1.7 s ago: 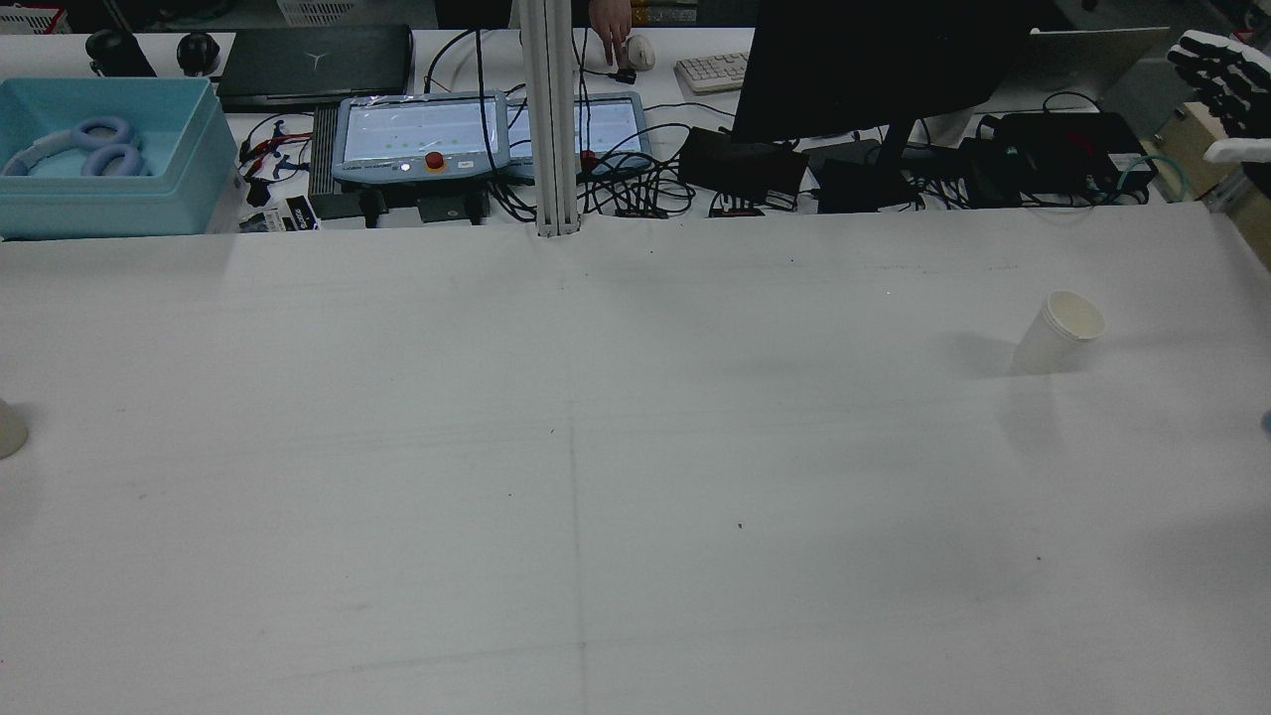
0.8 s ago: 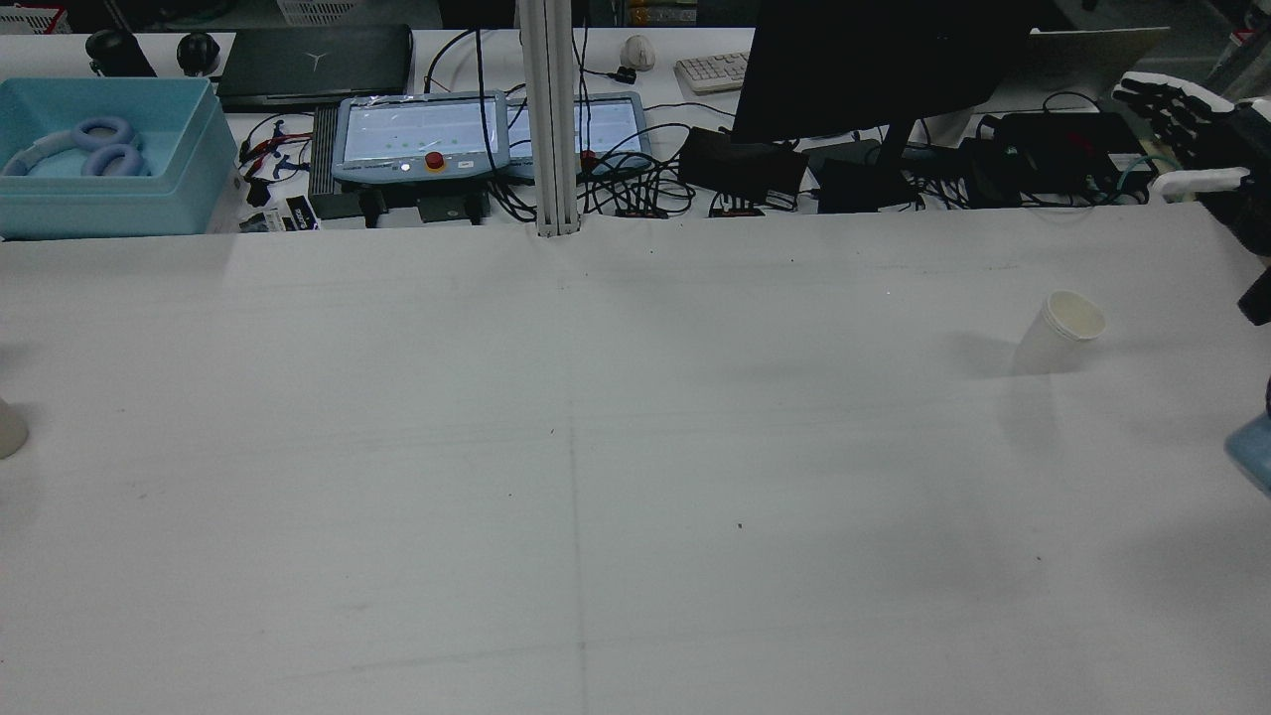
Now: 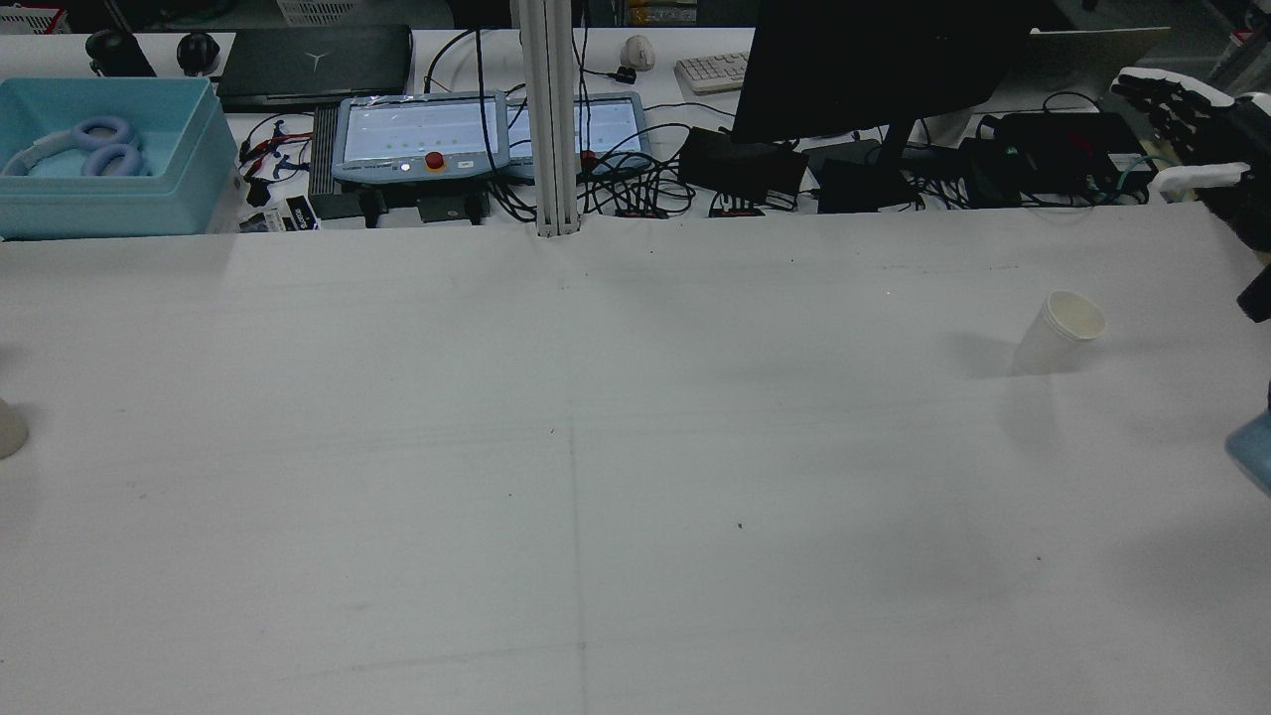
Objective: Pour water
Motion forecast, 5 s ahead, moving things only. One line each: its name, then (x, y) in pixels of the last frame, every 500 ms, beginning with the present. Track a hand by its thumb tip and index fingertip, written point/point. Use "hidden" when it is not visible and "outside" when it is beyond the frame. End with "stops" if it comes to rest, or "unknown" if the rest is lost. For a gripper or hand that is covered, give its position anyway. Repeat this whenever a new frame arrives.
beige cup: (2, 427) (2, 427) (2, 427) (2, 427) (2, 427) (2, 429) (0, 423) (2, 416) (7, 400) stops
right robot hand: (1154, 185)/(1116, 77) (1156, 184)/(1118, 75) (1158, 183)/(1121, 74) (1162, 187)/(1126, 75) (1164, 186)/(1130, 73) (1167, 183)/(1130, 72) (1188, 185)/(1148, 67) (1198, 179)/(1160, 64) (1201, 240)/(1171, 130) (1169, 295)/(1143, 194) (1125, 346)/(1102, 252)

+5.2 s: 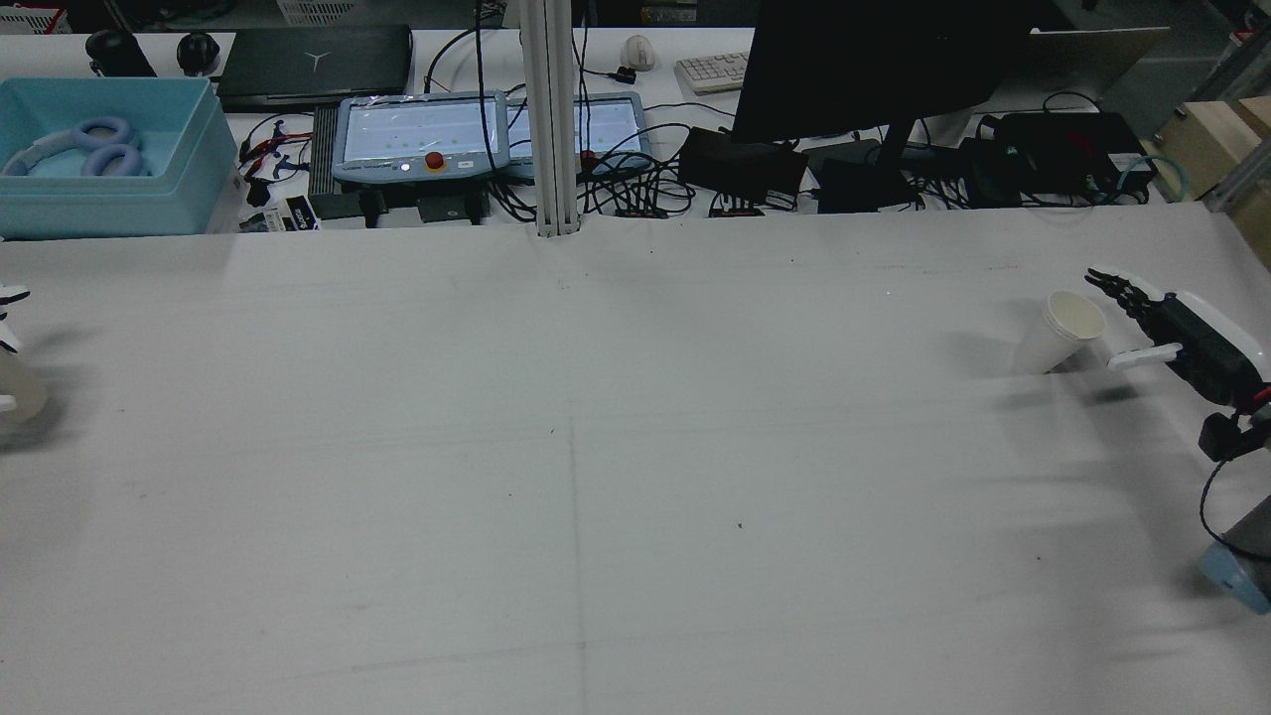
white paper cup: (1058, 334) (1058, 334) (1053, 331) (1052, 327) (1105, 261) (1177, 181) (1233, 107) (1210, 84) (1097, 141) (1036, 196) (976, 250)
beige cup: (10, 391) (10, 393) (7, 398) (6, 401) (79, 356) (204, 347) (393, 376) (580, 397) (794, 393) (805, 391) (815, 389)
left robot hand: (14, 403)/(18, 350) (12, 405)/(16, 353) (5, 411)/(10, 359) (2, 415)/(9, 362) (98, 381)/(108, 329) (232, 379)/(244, 327) (420, 416)/(435, 362) (606, 444)/(628, 386) (806, 448)/(838, 377) (817, 445)/(847, 375) (827, 441)/(857, 374)
right robot hand: (1110, 363)/(1088, 272) (1093, 370)/(1075, 277) (1043, 373)/(1033, 297) (1018, 366)/(1028, 296) (1058, 293)/(1078, 223) (1116, 219)/(1144, 145) (1164, 158)/(1198, 75) (1150, 142)/(1176, 55) (1048, 193)/(1048, 106) (995, 247)/(983, 161) (941, 300)/(919, 216)

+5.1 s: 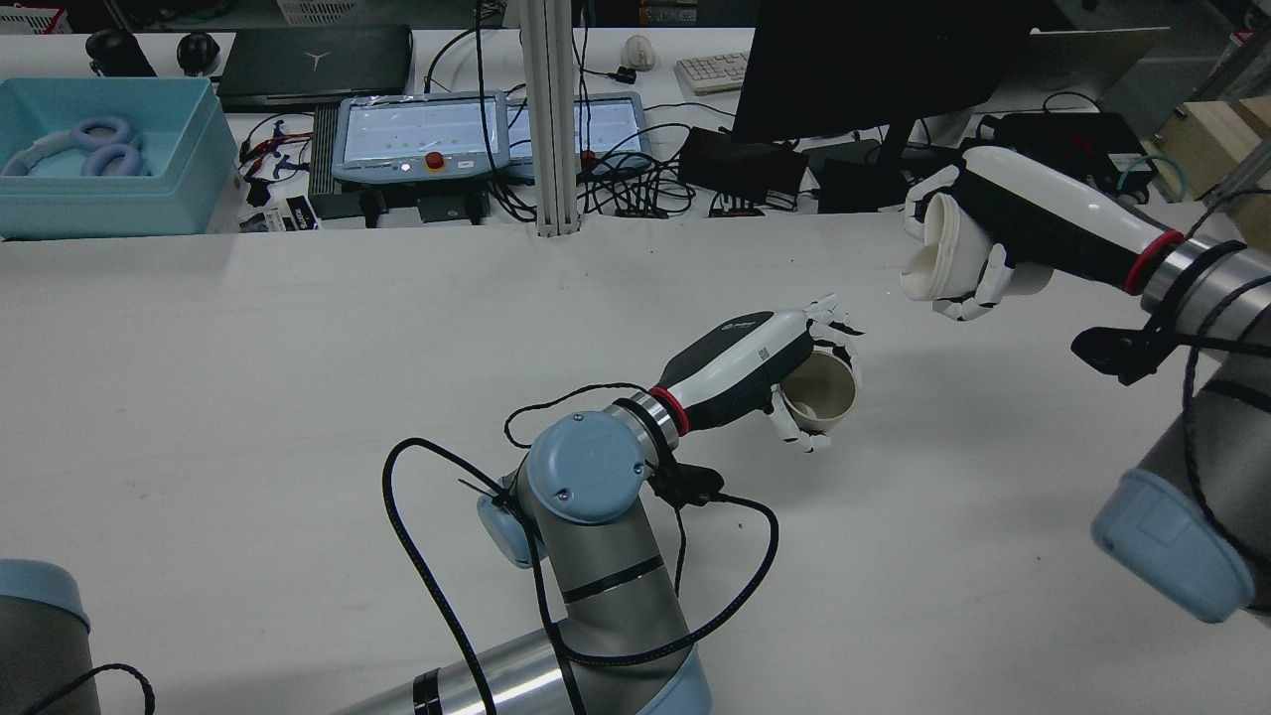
white paper cup: (969, 256) (966, 275) (979, 257) (991, 236) hidden hidden hidden hidden (1229, 360) stops
beige cup: (816, 389) (813, 385) (810, 376) (747, 354) (617, 320) (538, 277) (467, 236) (410, 250) (208, 311) (107, 353) (74, 376)
left robot hand: (828, 441)/(858, 373) (824, 435)/(855, 368) (820, 427)/(852, 359) (761, 402)/(789, 339) (640, 363)/(661, 308) (564, 314)/(581, 260) (495, 265)/(509, 212) (438, 280)/(452, 227) (238, 342)/(251, 291) (139, 383)/(150, 330) (106, 405)/(115, 350)
right robot hand: (935, 306)/(912, 222) (934, 323)/(912, 240) (946, 305)/(928, 224) (957, 284)/(941, 205) outside outside outside outside outside outside outside

